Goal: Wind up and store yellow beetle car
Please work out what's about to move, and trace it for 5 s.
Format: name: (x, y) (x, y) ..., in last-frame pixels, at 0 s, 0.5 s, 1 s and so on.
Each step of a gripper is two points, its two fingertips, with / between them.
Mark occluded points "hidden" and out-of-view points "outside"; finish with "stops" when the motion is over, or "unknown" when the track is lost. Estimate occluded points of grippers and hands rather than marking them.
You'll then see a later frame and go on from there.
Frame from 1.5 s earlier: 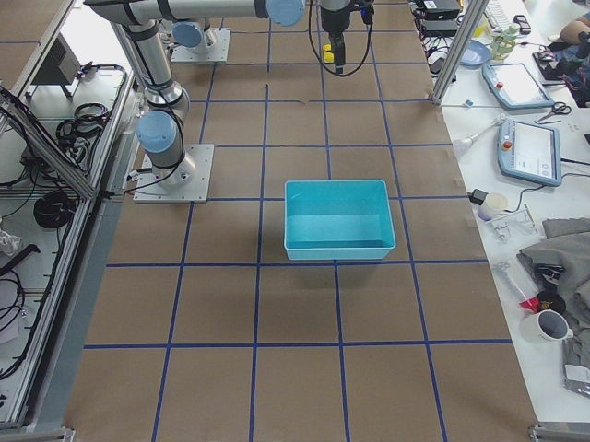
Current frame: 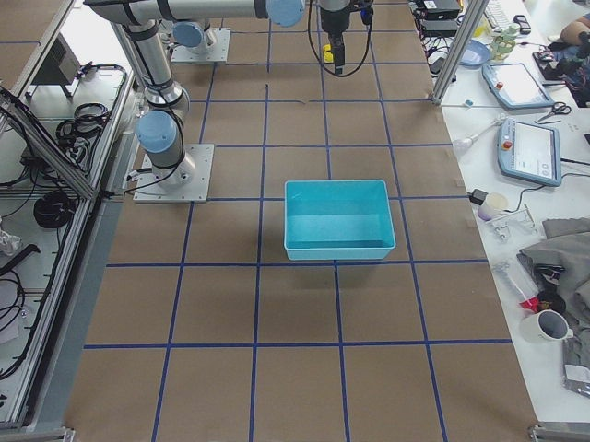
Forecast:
robot's left gripper: outside outside outside outside outside outside/(317, 8) (334, 14)/(319, 20) (337, 30)/(319, 34) (338, 40)/(319, 43) (338, 47)/(320, 48) (338, 50)/(320, 51)

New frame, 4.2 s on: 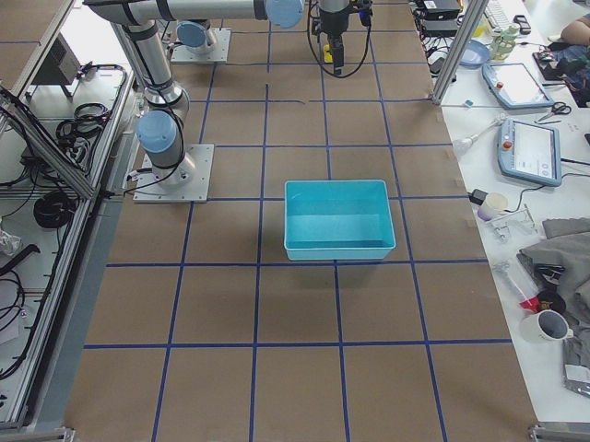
yellow beetle toy car: (328, 54) (328, 54) (328, 54) (328, 54) (328, 54) (327, 49) (326, 44) (325, 39) (324, 35) (324, 43) (328, 78)
robot's left gripper: (337, 43)/(318, 44) (339, 49)/(320, 50) (338, 51)/(320, 52) (335, 52)/(321, 53) (332, 52)/(323, 53) (332, 49)/(323, 50) (329, 45)/(321, 45) (328, 39)/(319, 39) (327, 35)/(318, 35) (332, 32)/(316, 33) (332, 32)/(316, 33)

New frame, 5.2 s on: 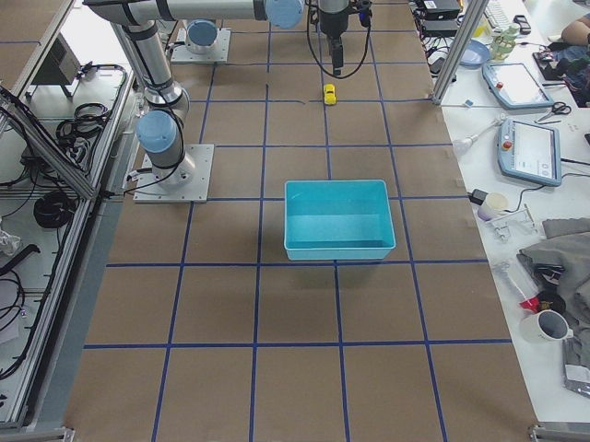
yellow beetle toy car: (329, 94) (334, 143) (336, 173) (336, 181) (336, 181) (336, 181) (336, 181) (336, 181) (336, 181) (338, 177) (342, 171)
robot's left gripper: (333, 31)/(317, 32) (338, 25)/(323, 28) (339, 10)/(327, 16) outside/(328, 8) outside outside stops
robot's right gripper: (333, 57)/(337, 76) (333, 57)/(337, 76) (333, 57)/(337, 76) (333, 58)/(338, 77) (330, 68)/(345, 84) (324, 107)/(346, 120) (322, 153)/(347, 158) (322, 175)/(347, 174) (323, 182)/(346, 181) (329, 181)/(341, 180) (338, 162)/(350, 161)

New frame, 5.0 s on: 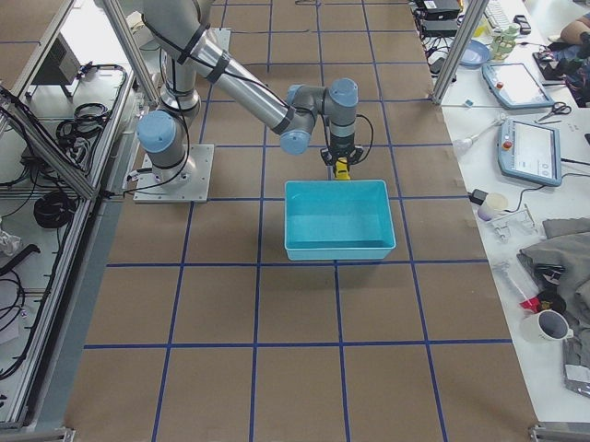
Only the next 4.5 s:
yellow beetle toy car: (342, 170) (348, 182) (346, 195) (339, 209) (332, 224) (329, 231) stops
robot's right gripper: (338, 160)/(350, 159) (344, 167)/(358, 166) (336, 209)/(349, 209) (324, 226)/(337, 226) (320, 228)/(337, 227) (320, 200)/(349, 199) (314, 143)/(345, 147) (312, 82)/(340, 93) (312, 49)/(329, 64) (322, 46)/(326, 64)

